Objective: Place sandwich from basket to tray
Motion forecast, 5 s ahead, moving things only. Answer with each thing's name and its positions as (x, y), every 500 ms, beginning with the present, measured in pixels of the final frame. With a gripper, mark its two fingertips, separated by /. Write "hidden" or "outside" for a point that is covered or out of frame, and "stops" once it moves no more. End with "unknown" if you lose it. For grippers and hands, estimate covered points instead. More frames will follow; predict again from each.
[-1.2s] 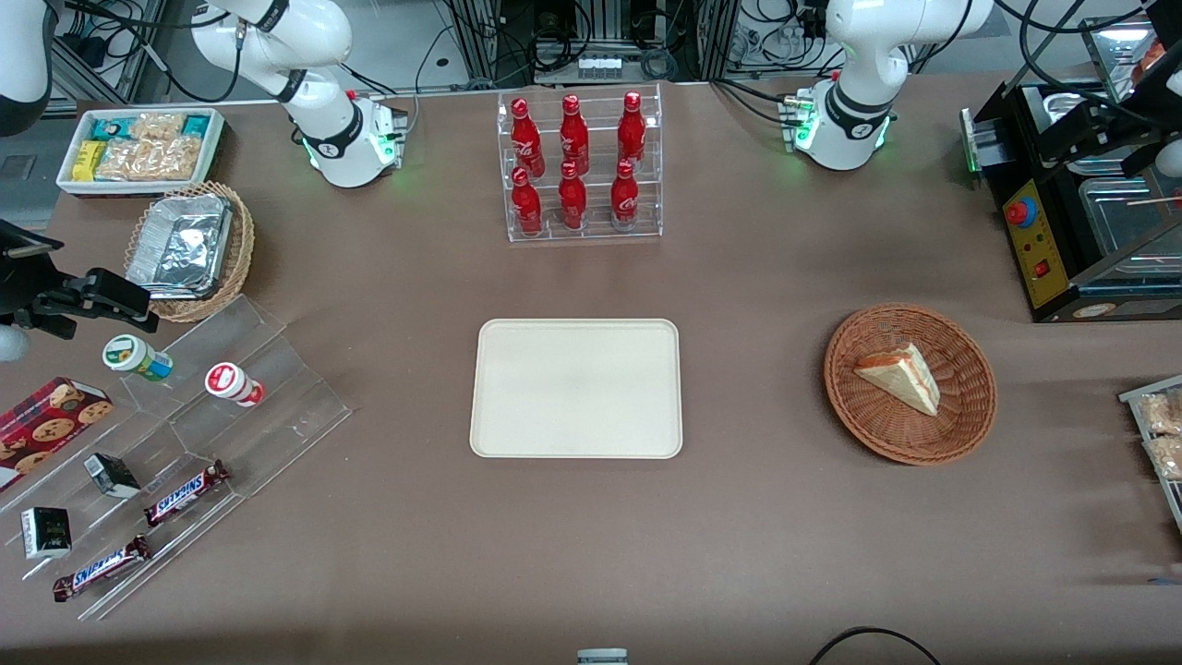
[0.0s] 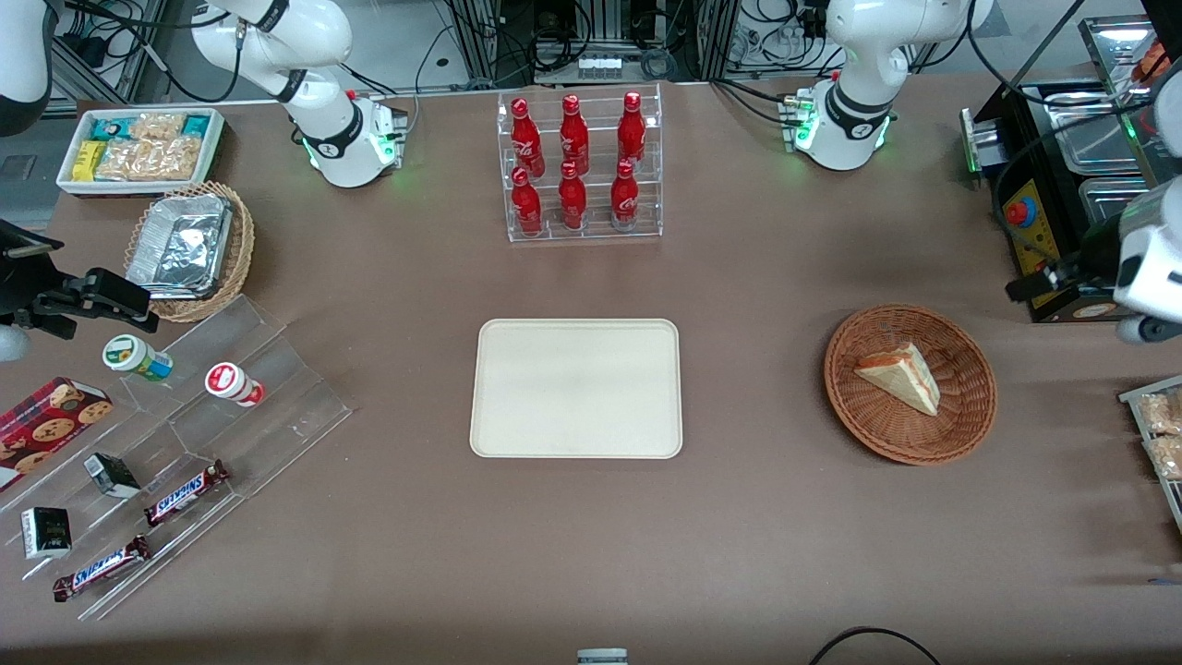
triangular sandwich: (901, 377) (901, 377) (901, 377) (901, 377) (901, 377) (901, 378) (902, 371) (888, 353) (803, 354) (729, 366) (678, 381)
gripper: (1012, 291)/(1075, 266) (969, 356)/(1003, 312) (931, 384)/(949, 339) (908, 386)/(923, 342) (900, 384)/(915, 341) (896, 380)/(906, 351) (897, 365)/(900, 356) (891, 336)/(898, 327) (800, 318)/(809, 311) (685, 344)/(694, 340) (655, 361)/(664, 359)

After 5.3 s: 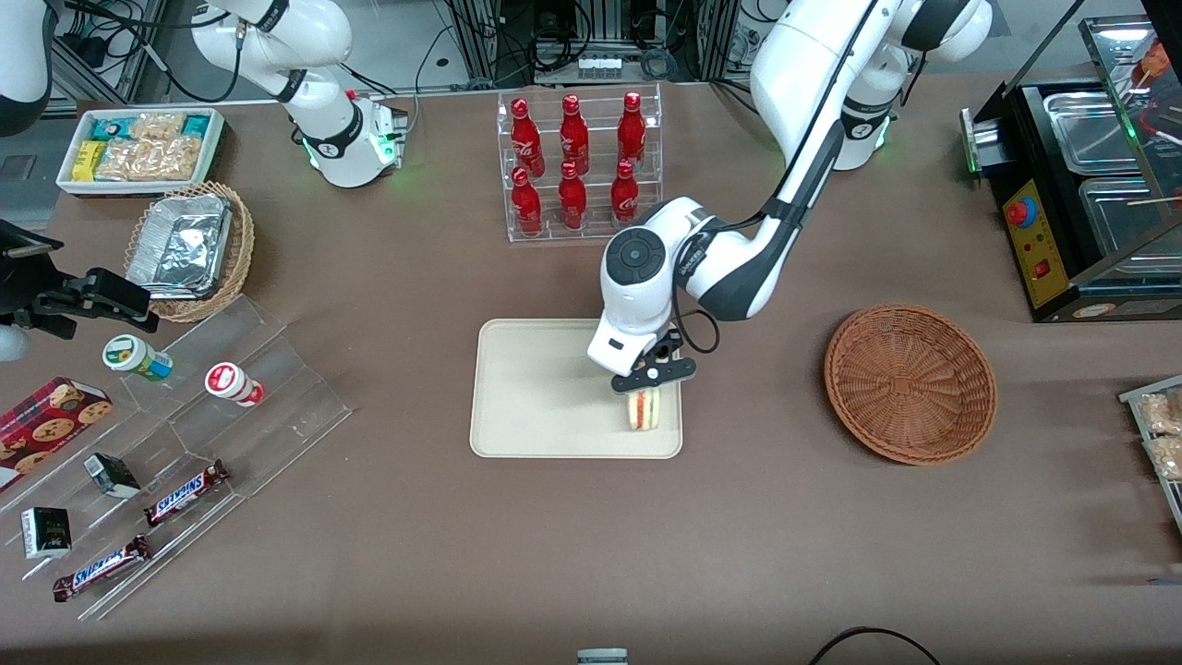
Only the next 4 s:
gripper: (637, 368)/(645, 366) (624, 367)/(633, 365) (619, 368)/(636, 365) (609, 372)/(658, 362) (669, 351)/(724, 329) (760, 330)/(820, 299) (866, 282)/(934, 255) (939, 236)/(1008, 214) (968, 228)/(1035, 206)

